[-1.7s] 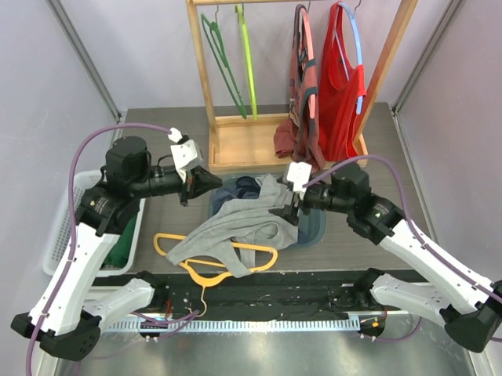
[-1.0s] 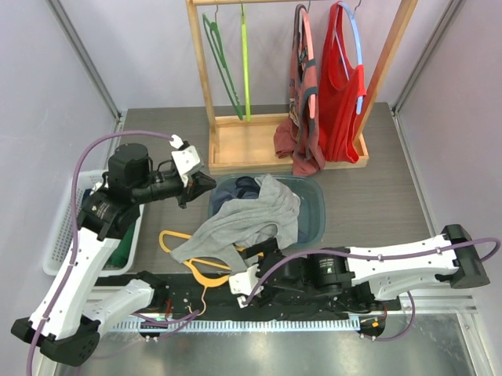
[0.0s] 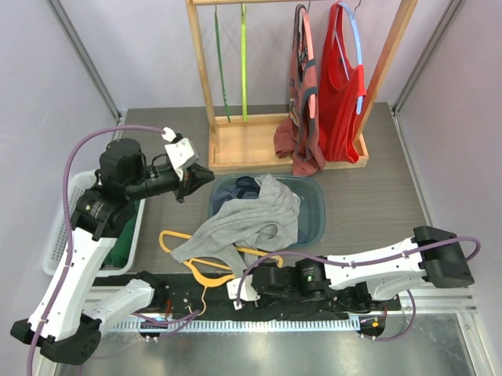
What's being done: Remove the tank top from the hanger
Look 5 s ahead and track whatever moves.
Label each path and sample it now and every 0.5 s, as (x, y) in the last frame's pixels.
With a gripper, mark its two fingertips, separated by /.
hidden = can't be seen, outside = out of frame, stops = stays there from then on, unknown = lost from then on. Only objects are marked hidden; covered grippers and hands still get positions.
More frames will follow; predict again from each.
grey tank top: (243, 224) (243, 224) (243, 224) (243, 224) (248, 215) (258, 207) (270, 202) (269, 207) (267, 210) (267, 207) (263, 198)
yellow hanger: (218, 262) (216, 262) (216, 262) (215, 262) (224, 236) (244, 202) (264, 171) (256, 180) (251, 185) (252, 180) (253, 165)
robot's left gripper: (213, 174)/(214, 176) (214, 175)/(215, 176) (213, 173)/(214, 175) (213, 172)/(214, 174) (211, 171)/(212, 173) (176, 137)/(177, 140) (199, 141)/(207, 160) (222, 163)/(222, 183) (227, 171)/(225, 187) (229, 180)/(229, 180) (231, 164)/(231, 165)
robot's right gripper: (261, 291)/(258, 273) (259, 271)/(259, 271) (257, 277)/(257, 256) (255, 277)/(255, 265) (243, 248)/(244, 245) (270, 215)/(270, 213) (311, 195)/(312, 192) (304, 201)/(305, 198) (297, 199)/(298, 197) (304, 197)/(305, 195) (303, 177)/(335, 151)

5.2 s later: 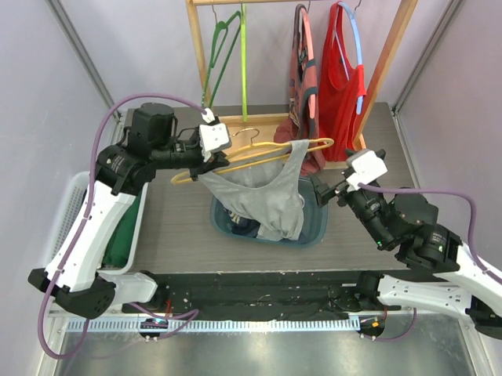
grey tank top: (260, 193) (260, 191) (259, 193) (260, 195) (272, 194) (276, 193) (275, 193) (272, 186) (267, 195) (264, 207) (264, 209)
yellow hanger: (253, 157) (247, 156) (246, 160) (246, 163) (244, 167) (242, 168) (249, 160) (270, 136) (280, 140) (267, 177) (264, 183)
robot's left gripper: (229, 162)/(229, 162) (226, 161)/(226, 161) (223, 166)/(224, 166) (224, 170)/(224, 171) (223, 172)/(223, 173) (219, 175)/(219, 176) (225, 165)/(225, 165) (242, 150)/(242, 150) (258, 141)/(258, 141) (248, 175)/(248, 176) (242, 181)/(242, 181)
robot's right gripper: (308, 171)/(343, 150) (277, 190)/(301, 175) (288, 162)/(304, 157) (276, 165)/(283, 162) (301, 157)/(301, 157) (337, 141)/(337, 141) (332, 149)/(333, 149) (334, 167)/(337, 166) (330, 168)/(362, 154) (311, 161)/(331, 133) (313, 181)/(329, 153)

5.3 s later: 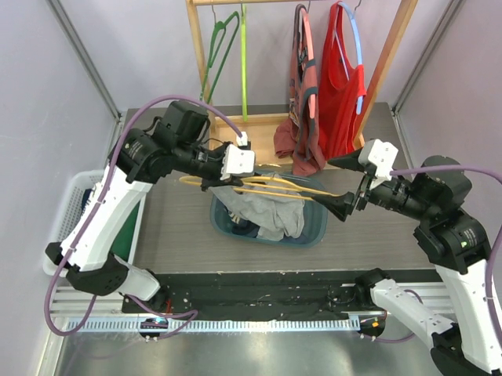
grey tank top: (264, 210) (265, 206) (266, 206) (266, 204) (266, 203) (266, 202) (267, 201) (270, 196) (273, 196) (277, 196) (282, 210)
yellow hanger: (263, 186) (274, 177) (281, 181) (291, 182) (293, 182) (295, 182) (298, 183) (299, 183) (329, 180) (361, 177) (366, 170)
robot's left gripper: (244, 183)/(243, 184) (256, 173)/(256, 173) (256, 176)/(255, 177) (242, 132)/(255, 166) (218, 131)/(238, 162) (234, 160)/(248, 183) (247, 167)/(247, 168) (238, 145)/(238, 145) (228, 137)/(228, 137) (275, 147)/(275, 147) (275, 178)/(282, 202)
robot's right gripper: (312, 193)/(327, 160) (298, 189)/(307, 165) (296, 182)/(296, 181) (303, 181)/(303, 180) (307, 179)/(308, 178) (308, 179)/(308, 178) (310, 183)/(311, 182) (313, 184)/(314, 182) (349, 204)/(350, 203) (373, 183)/(375, 182) (374, 171)/(376, 170)

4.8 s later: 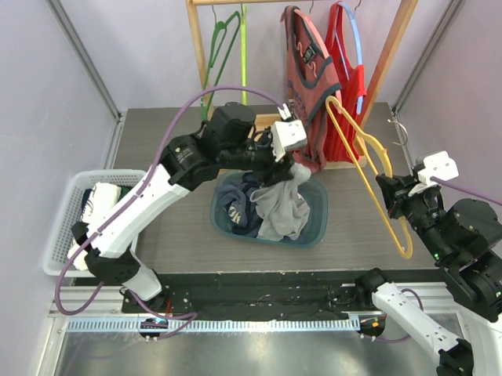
grey tank top: (282, 205) (282, 215) (281, 212) stops
yellow hanger: (372, 170) (359, 169) (336, 163) (320, 148) (294, 106) (281, 96) (281, 79) (273, 69) (274, 62) (273, 60) (270, 59)
rust-red printed tank top: (308, 94) (303, 104) stops
pink hanger: (316, 55) (310, 61) (302, 61) (307, 61) stops
lime green hanger: (244, 61) (244, 61) (244, 61) (241, 60) (231, 56) (234, 53) (234, 56) stops
robot's left gripper: (289, 162)/(293, 175) (260, 190)/(266, 212) (258, 169)/(268, 201) (218, 136)/(238, 170) (192, 111)/(221, 142) (190, 118)/(217, 148) (191, 126)/(217, 156) (187, 139)/(211, 168) (184, 142)/(208, 171) stops
robot's right gripper: (379, 174)/(381, 173) (367, 172)/(369, 172) (346, 165)/(348, 165) (337, 144)/(339, 144) (288, 83)/(290, 82) (284, 91)/(285, 90) (280, 74)/(281, 74) (273, 56)/(275, 56) (273, 49)/(275, 49) (274, 45)/(275, 45) (270, 44)/(271, 43)

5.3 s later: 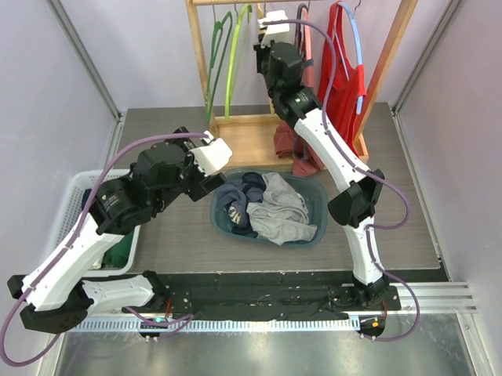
yellow hanger: (267, 58) (250, 61) (257, 64) (256, 65) (249, 64) (256, 66) (250, 63) (244, 62) (245, 63) (251, 65) (257, 67)
rust-red printed tank top: (302, 106) (299, 106) (299, 106) (300, 106) (300, 106) (301, 103) (303, 98) (302, 94) (313, 98) (321, 91) (331, 84)
pink hanger: (308, 61) (305, 61) (306, 61) (306, 61) (305, 61) (307, 59) (312, 53) (316, 45) (326, 50) (340, 45) (366, 33)
dark green hanger: (218, 61) (218, 66) (212, 66) (209, 66) (210, 65) (212, 64) (212, 63) (209, 63) (211, 64) stops
lime green hanger: (235, 60) (233, 64) (226, 64) (223, 64) (222, 63) (224, 64) (228, 62) (226, 63) stops
robot's left gripper: (184, 144)/(207, 174) (185, 144)/(209, 173) (187, 145)/(210, 173) (191, 145)/(213, 174) (195, 143)/(217, 172) (194, 143)/(217, 171) (194, 143)/(217, 171) (192, 143)/(215, 171) stops
robot's right gripper: (262, 47)/(263, 46) (246, 52)/(247, 51) (246, 74)/(267, 66) (295, 36)/(323, 31) (292, 70)/(318, 65) (309, 93)/(317, 91) (320, 90)/(325, 89) (323, 81)/(328, 80) (341, 106)/(346, 105) (352, 109)/(358, 107) (396, 92)/(402, 89)

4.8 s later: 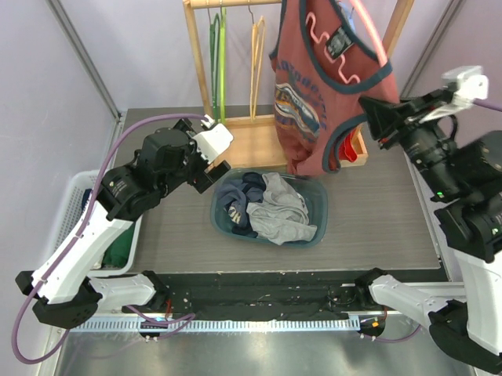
rust-red printed tank top: (325, 82) (338, 87) (331, 106) (297, 146) (269, 185) (260, 208) (268, 214) (267, 209) (265, 204) (262, 199) (260, 195)
pink hanger: (349, 35) (387, 30) (371, 44) (298, 92) (256, 151) (251, 183) (255, 192) (254, 184) (253, 174) (248, 169) (243, 164)
robot's left gripper: (189, 141)/(213, 168) (189, 141)/(214, 168) (189, 142)/(214, 169) (158, 153)/(185, 185) (164, 149)/(187, 189) (191, 159)/(201, 203) (207, 167)/(213, 206) (219, 181)/(220, 188) (216, 166)/(218, 173) (208, 156)/(210, 161) (207, 156)/(209, 162)
robot's right gripper: (364, 97)/(370, 94) (420, 101)/(426, 97) (393, 110)/(399, 105) (339, 149)/(343, 145) (316, 184)/(317, 179) (309, 204)/(310, 198) (313, 206)/(314, 200) (312, 192)/(313, 186) (309, 181)/(317, 164) (321, 189)/(342, 169) (296, 182)/(305, 173)

